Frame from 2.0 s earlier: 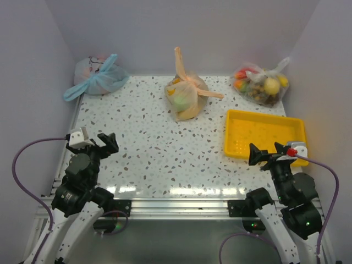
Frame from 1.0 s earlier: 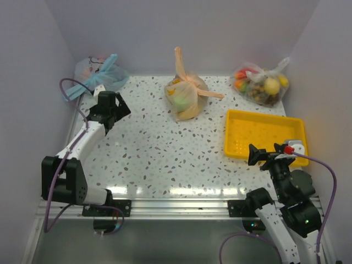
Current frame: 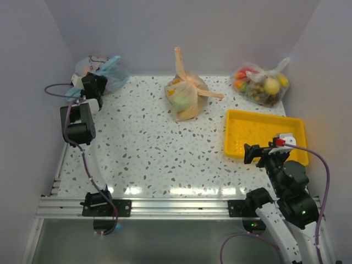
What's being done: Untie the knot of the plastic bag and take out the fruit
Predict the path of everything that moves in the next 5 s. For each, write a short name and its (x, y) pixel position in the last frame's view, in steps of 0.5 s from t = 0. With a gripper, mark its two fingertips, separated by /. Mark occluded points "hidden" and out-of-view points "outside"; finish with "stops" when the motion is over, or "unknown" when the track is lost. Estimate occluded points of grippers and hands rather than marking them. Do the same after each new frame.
light blue plastic bag: (100, 76) (103, 84) (140, 117) (166, 146) (164, 149) (161, 152) (163, 155) (163, 155) (164, 153) (167, 148) (165, 147)
robot's left gripper: (100, 88)/(104, 78) (106, 91)/(106, 91) (140, 110)/(140, 110) (170, 158)/(177, 157) (166, 137)/(180, 137) (146, 134)/(163, 135) (150, 151)/(165, 152) (156, 154)/(164, 154) (150, 141)/(150, 141) (134, 136)/(134, 136) (139, 137)/(139, 137)
robot's right gripper: (245, 143)/(268, 141) (244, 144)/(267, 141) (235, 138)/(257, 134) (208, 141)/(225, 135) (192, 150)/(208, 142) (170, 156)/(183, 147) (174, 162)/(182, 157) (175, 160)/(175, 160) (191, 148)/(191, 148) (201, 144)/(213, 140) (178, 153)/(192, 141)

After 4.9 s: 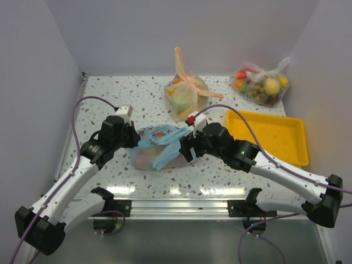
light blue plastic bag: (164, 147) (165, 147) (165, 147) (166, 148) (163, 146) (163, 141) (165, 140) (166, 140) (167, 138) (167, 136) (168, 134)
robot's left gripper: (140, 137)/(140, 137) (140, 137)/(140, 137) (140, 138)/(140, 138) (140, 143)/(140, 143) (134, 144)/(134, 144) (129, 119)/(143, 119) (149, 130)/(165, 132) (150, 126)/(167, 129) (146, 125)/(162, 127) (117, 124)/(132, 123) (118, 122)/(121, 122)
robot's right gripper: (180, 150)/(193, 139) (167, 168)/(176, 148) (162, 163)/(170, 145) (159, 157)/(168, 145) (188, 133)/(188, 133) (191, 120)/(191, 120) (186, 124)/(186, 124) (185, 125)/(185, 125) (189, 123)/(189, 123) (209, 113)/(209, 113) (212, 117)/(212, 117)

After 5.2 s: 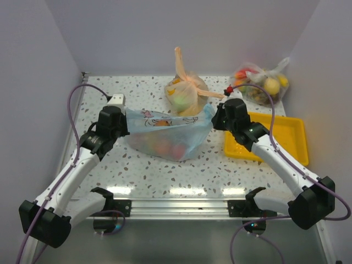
light blue plastic bag: (168, 133) (168, 133) (168, 133) (169, 134) (169, 134) (166, 138) (162, 138) (159, 136) (159, 137) (161, 139) (162, 142)
robot's left gripper: (124, 124)/(124, 124) (133, 127)/(133, 127) (133, 129)/(133, 129) (134, 139)/(134, 139) (132, 139)/(132, 139) (130, 140)/(130, 140) (130, 136)/(130, 136) (125, 137)/(130, 135) (107, 130)/(124, 125) (115, 125)/(131, 123) (150, 148)/(160, 151)
robot's right gripper: (213, 119)/(214, 120) (206, 111)/(222, 106) (165, 131)/(175, 117) (163, 171)/(163, 170) (156, 155)/(163, 137) (158, 142)/(165, 126) (165, 177)/(165, 175) (169, 186)/(170, 176) (150, 167)/(155, 146) (163, 137)/(175, 120) (170, 134)/(176, 127)

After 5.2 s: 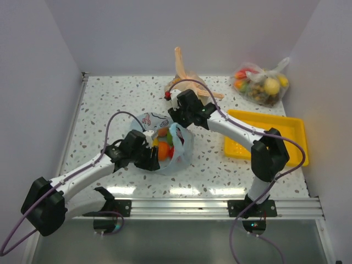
orange: (162, 151) (162, 154) (163, 154) (163, 153) (162, 154) (162, 155) (162, 155) (162, 156) (162, 154) (193, 120) (246, 115)
robot's left gripper: (151, 165)/(160, 167) (153, 175)/(163, 177) (154, 168)/(166, 170) (153, 165)/(165, 166) (157, 155)/(169, 157) (142, 118)/(161, 119) (105, 136)/(124, 132) (102, 134)/(122, 130) stops
robot's right gripper: (176, 125)/(179, 122) (171, 115)/(187, 110) (163, 128)/(181, 119) (206, 157)/(220, 155) (195, 137)/(212, 131) (171, 136)/(187, 125) (155, 157)/(170, 146) (155, 160)/(170, 149) (156, 159)/(169, 148) (176, 121)/(194, 112) (247, 109)/(264, 117)

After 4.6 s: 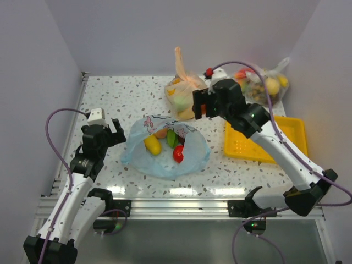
orange: (203, 108) (261, 118) (272, 129) (271, 142) (268, 149) (271, 148) stops
red tomato: (180, 154) (180, 154) (180, 154) (180, 154) (180, 154) (179, 155) (178, 156) (176, 149) (173, 142) (197, 121) (244, 110)
robot's right gripper: (194, 108)/(213, 102) (254, 113)/(270, 123) (270, 123)/(281, 138) (274, 110)/(287, 125) (211, 107)/(230, 108) (161, 150)/(176, 134) (167, 159)/(180, 145) (177, 162)/(189, 150) (169, 155)/(181, 143) (178, 119)/(194, 110) (245, 108)/(261, 115)

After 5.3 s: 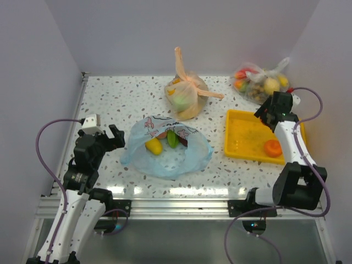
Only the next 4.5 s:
red tomato: (266, 120) (263, 131) (264, 131) hidden (258, 134) (254, 133) (253, 133) (254, 134) (255, 135) (252, 138)
yellow mango: (154, 146) (154, 146) (154, 146) (154, 146) (154, 146) (154, 145) (155, 144) (160, 142) (164, 139) (202, 117)
robot's left gripper: (103, 134)/(123, 131) (104, 134)/(124, 132) (105, 134)/(124, 132) (116, 130)/(134, 134) (131, 135)/(146, 141) (139, 142)/(139, 142) (141, 139)/(141, 139) (141, 139)/(141, 139) (139, 138)/(139, 138) (138, 138)/(138, 138)
robot's right gripper: (260, 116)/(274, 126) (258, 124)/(273, 136) (246, 110)/(263, 119) (199, 115)/(217, 112) (163, 153)/(175, 141) (155, 153)/(168, 146) (149, 149)/(164, 144) (150, 146)/(158, 143) (159, 148)/(168, 142) (197, 120)/(209, 116)

